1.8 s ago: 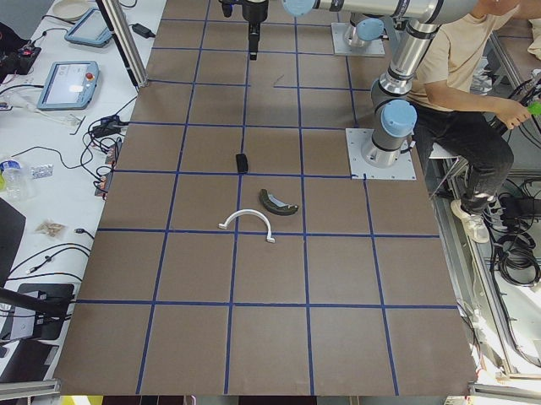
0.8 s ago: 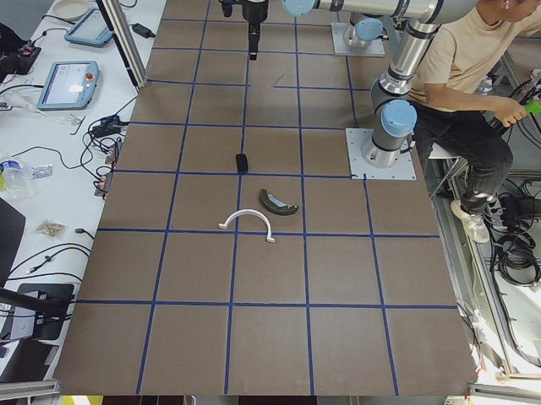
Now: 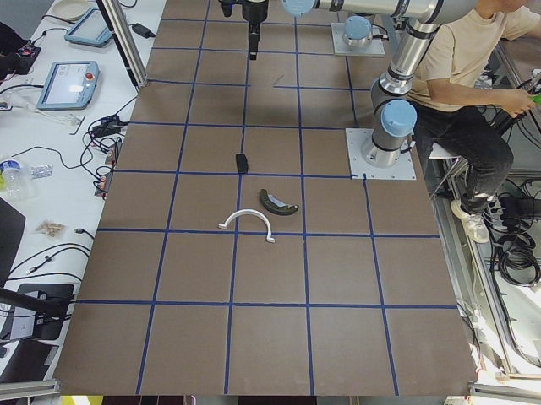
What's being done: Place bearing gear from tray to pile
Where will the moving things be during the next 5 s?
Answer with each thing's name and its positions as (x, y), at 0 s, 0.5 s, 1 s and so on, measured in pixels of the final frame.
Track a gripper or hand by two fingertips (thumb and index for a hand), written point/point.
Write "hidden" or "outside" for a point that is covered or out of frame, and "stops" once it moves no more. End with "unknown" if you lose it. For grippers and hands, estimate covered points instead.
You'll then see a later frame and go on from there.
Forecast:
human hand on the left: (531, 98)/(533, 106) outside outside outside outside outside (539, 88)/(539, 101) outside outside outside outside

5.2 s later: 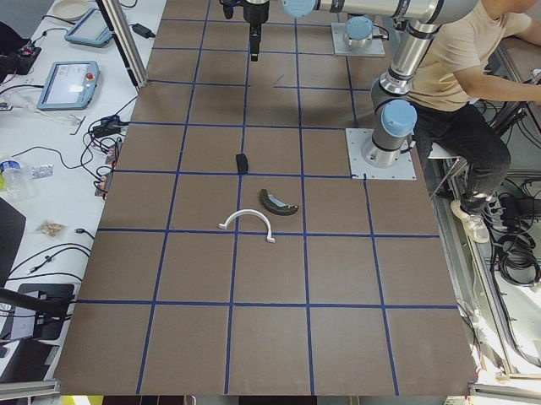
small black bearing gear: hidden hidden hidden (258, 77) (260, 85) (263, 93) stops
human hand on the left: outside outside outside outside outside (539, 105)/(539, 117) (536, 99)/(536, 109) (531, 92)/(533, 100) stops
robot's left gripper: (254, 62)/(255, 45) (254, 62)/(255, 45) (254, 62)/(255, 45) (254, 62)/(255, 45) (255, 62)/(255, 45) (255, 62)/(256, 45) (254, 63)/(255, 46) (253, 90)/(252, 73) (253, 95)/(250, 79) (260, 96)/(259, 82) (265, 100)/(264, 86)
robot's right gripper: (248, 2)/(248, 0) (252, 31)/(252, 29) (253, 61)/(254, 59) (260, 83)/(261, 81) (264, 95)/(265, 94) (262, 96)/(264, 91) (257, 72)/(260, 63) (252, 28)/(253, 18) outside outside outside

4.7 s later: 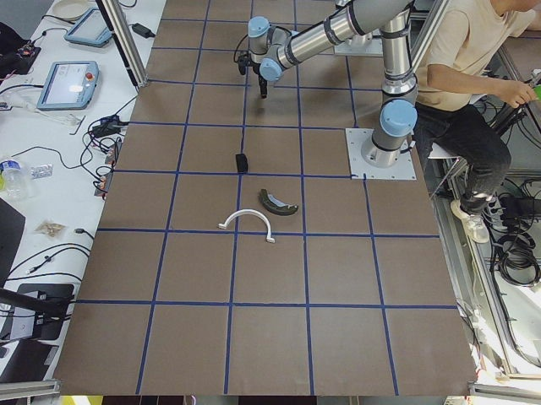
small black bearing gear: (264, 94) (264, 94) (261, 97) (253, 104) (248, 113) (253, 134) (259, 155) (264, 169) stops
robot's left gripper: (264, 98)/(262, 84) (265, 101)/(263, 87) (264, 99)/(264, 94) (257, 99)/(257, 95) (246, 118)/(246, 114) (248, 153)/(249, 148) (261, 165)/(261, 161) (265, 171)/(265, 166) (264, 173)/(264, 155) (255, 143)/(255, 126) (255, 98)/(254, 81)
robot's right gripper: outside outside outside outside outside outside outside outside outside outside (262, 11)/(262, 8)

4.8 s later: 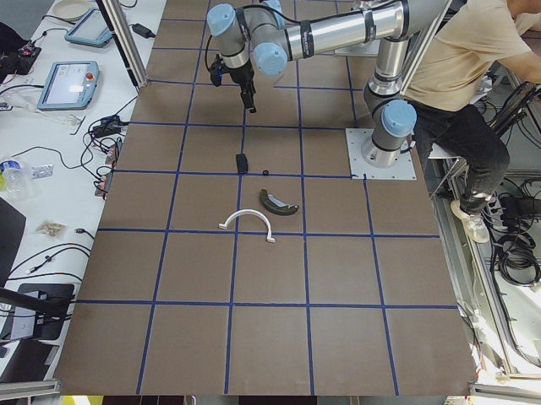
small black bearing gear: hidden hidden (266, 60) (267, 68) (269, 85) (270, 97) stops
robot's left gripper: (254, 114)/(253, 96) (257, 78)/(257, 60) (255, 63)/(256, 46) (253, 63)/(256, 47) (255, 64)/(257, 47) (255, 64)/(257, 47) (255, 65)/(258, 48) (253, 86)/(254, 69) (259, 107)/(258, 92) (265, 106)/(263, 92) (270, 108)/(268, 94)
robot's right gripper: (262, 4)/(263, 2) (261, 24)/(261, 22) (262, 53)/(264, 50) (266, 77)/(267, 74) (268, 93)/(270, 91) (268, 99)/(269, 95) (261, 84)/(266, 73) (258, 50)/(260, 39) (254, 24)/(257, 14) (261, 3)/outside outside

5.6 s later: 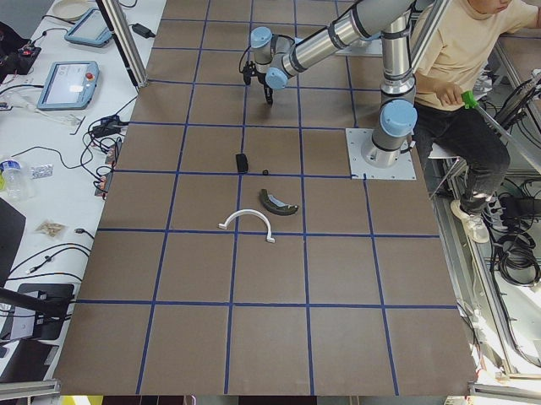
small black bearing gear: (270, 100) (264, 105) (258, 131) (258, 150) (259, 167) (263, 174) (264, 176) stops
human hand on the left: (462, 93)/(460, 105) (464, 84)/(458, 100) (476, 109)/(468, 122) (480, 120)/(471, 132) (482, 127)/(472, 140) (496, 109)/(487, 124) (495, 88)/(489, 102) (488, 68)/(485, 79) (484, 54)/(483, 63) stops
human hand on the right: outside (512, 19)/(515, 16) (486, 101)/(485, 106) (475, 128)/(473, 135) (468, 141)/(464, 148) (473, 127)/(471, 133) (476, 119)/(474, 126) (477, 114)/(476, 123) stops
robot's left gripper: (270, 104)/(270, 100) (261, 106)/(261, 102) (257, 132)/(257, 128) (260, 161)/(261, 156) (260, 171)/(261, 166) (263, 176)/(263, 171) (263, 179)/(264, 170) (258, 173)/(260, 155) (255, 141)/(258, 122) (257, 109)/(260, 91) (258, 96)/(261, 78)

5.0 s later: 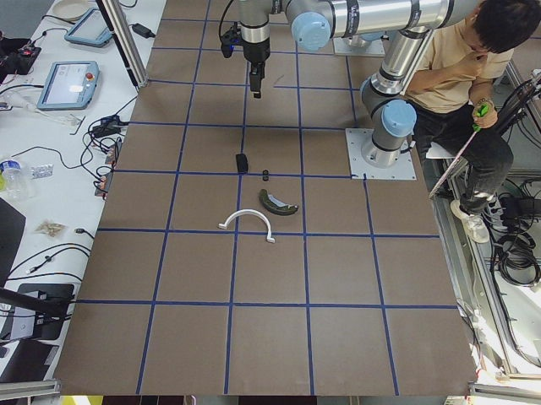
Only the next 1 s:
robot's left gripper: (258, 97)/(261, 79) (259, 74)/(262, 57) (261, 68)/(263, 51)

